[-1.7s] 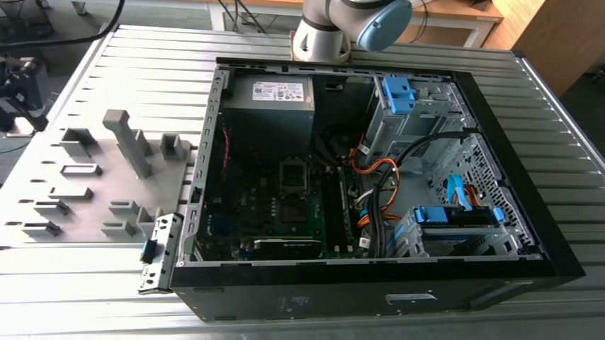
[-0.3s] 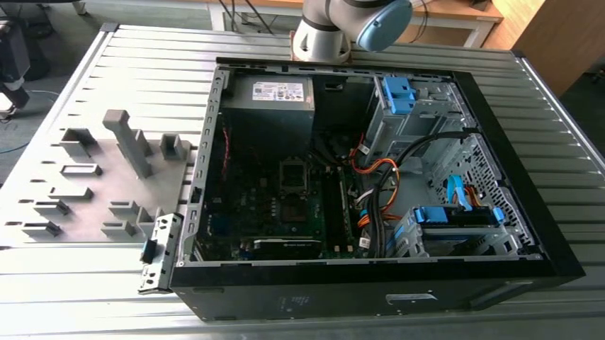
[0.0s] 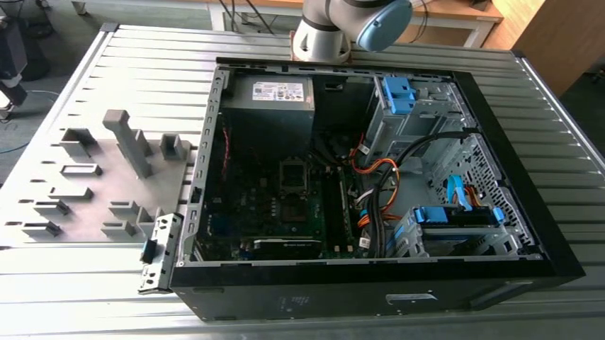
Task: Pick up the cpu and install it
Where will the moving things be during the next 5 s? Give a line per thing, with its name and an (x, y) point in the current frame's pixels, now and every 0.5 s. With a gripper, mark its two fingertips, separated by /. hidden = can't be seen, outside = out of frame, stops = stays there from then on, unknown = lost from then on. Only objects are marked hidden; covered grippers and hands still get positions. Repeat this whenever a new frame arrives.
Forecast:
square silver CPU: (2, 99) hidden hidden hidden hidden hidden (1, 91) (2, 91) (5, 91) (9, 91) (13, 91)
gripper: (22, 110)/outside (19, 106)/outside (15, 102)/outside (14, 101)/outside (15, 101)/outside (17, 101)/outside (20, 101)/outside (24, 101)/outside (27, 101)/outside (32, 101)/outside (36, 101)/(2, 102)

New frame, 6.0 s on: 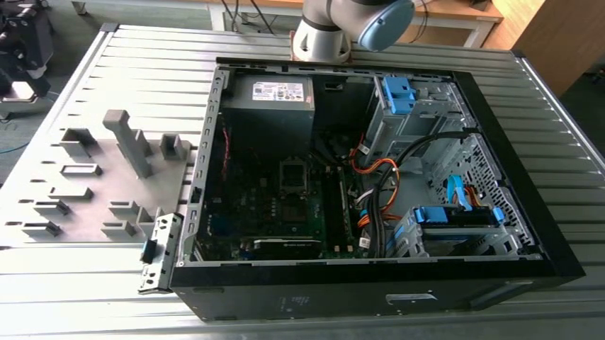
square silver CPU: (23, 92) (27, 92) (32, 92) (38, 92) (43, 92) (49, 92) (54, 92) (59, 93) (65, 93) (72, 93) (78, 93)
gripper: (45, 102)/(12, 102) (50, 102)/(17, 102) (54, 102)/(21, 102) (59, 102)/(26, 102) (65, 102)/(32, 102) (71, 102)/(38, 102) (76, 102)/(44, 103) (82, 102)/(49, 103) (88, 102)/(55, 103) (93, 102)/(61, 103) (99, 102)/(66, 103)

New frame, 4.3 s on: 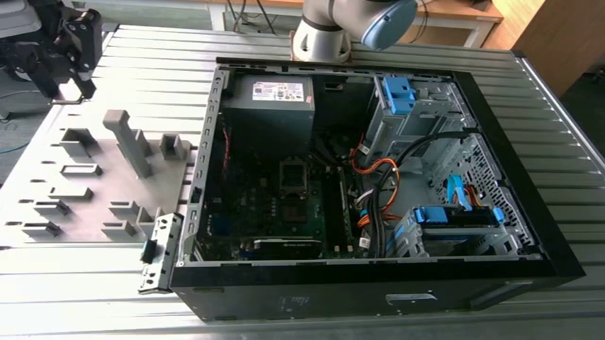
square silver CPU: (69, 93) (76, 93) (82, 93) (89, 93) (95, 93) (103, 94) (112, 94) (122, 95) (132, 95) (141, 96) (149, 96)
gripper: (91, 102)/(58, 103) (96, 102)/(64, 103) (102, 102)/(70, 103) (108, 102)/(75, 103) (114, 102)/(82, 103) (122, 102)/(90, 103) (130, 102)/(98, 103) (140, 103)/(108, 103) (149, 103)/(118, 103) (159, 103)/(128, 103) (169, 103)/(138, 104)

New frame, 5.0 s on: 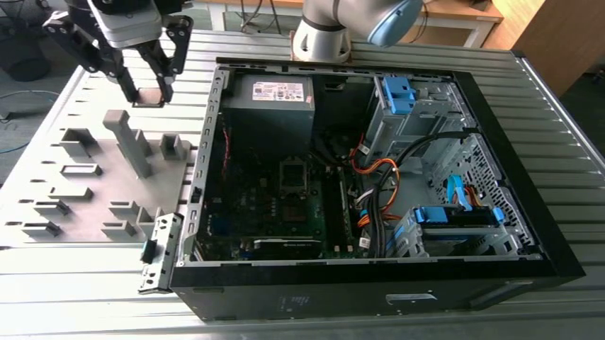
square silver CPU: (149, 96) (160, 97) (176, 98) (188, 99) (199, 99) (210, 99) (222, 100) (234, 100) (245, 100) (256, 101) (268, 101)
gripper: (169, 103)/(138, 104) (179, 103)/(148, 104) (196, 103)/(165, 104) (205, 104)/(174, 104) (215, 104)/(185, 104) (227, 104)/(197, 104) (238, 104)/(209, 104) (249, 104)/(220, 105) (260, 104)/(231, 105) (271, 104)/(242, 105) (282, 104)/(253, 105)

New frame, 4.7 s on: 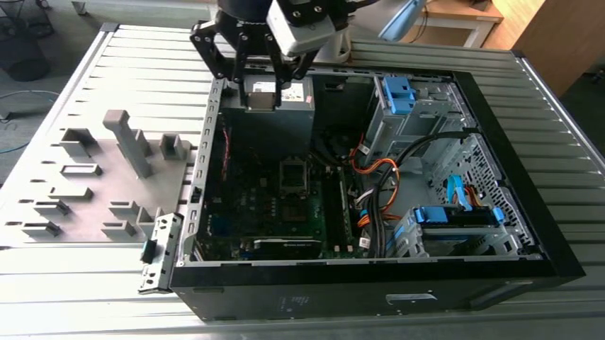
square silver CPU: (261, 101) (272, 102) (283, 102) (295, 103) (305, 103) (315, 104) (325, 105) (328, 105) stops
gripper: (276, 104)/(247, 105) (287, 104)/(258, 105) (297, 105)/(269, 105) (308, 105)/(280, 105) (319, 105)/(291, 105) (329, 105)/(301, 106) (339, 105)/(312, 106) (345, 106)/(317, 106) stops

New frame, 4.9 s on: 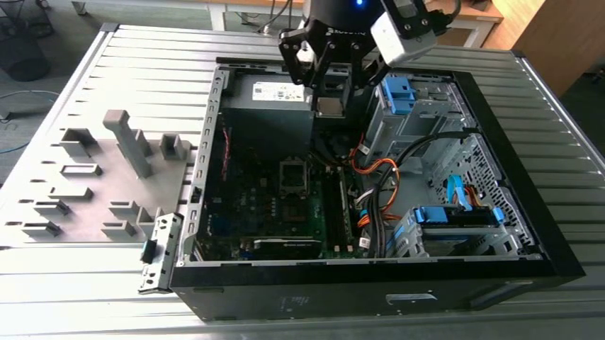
square silver CPU: (330, 108) (329, 111) (329, 114) (328, 117) (327, 120) (327, 126) (326, 132) (326, 138) (325, 144) (325, 146) (324, 149)
gripper: (345, 108)/(317, 108) (344, 109)/(316, 110) (344, 112)/(316, 112) (343, 116)/(316, 116) (343, 120)/(315, 121) (342, 125)/(315, 126) (342, 131)/(315, 131) (341, 137)/(314, 137) (340, 143)/(314, 143) (339, 148)/(313, 149) (339, 151)/(313, 152)

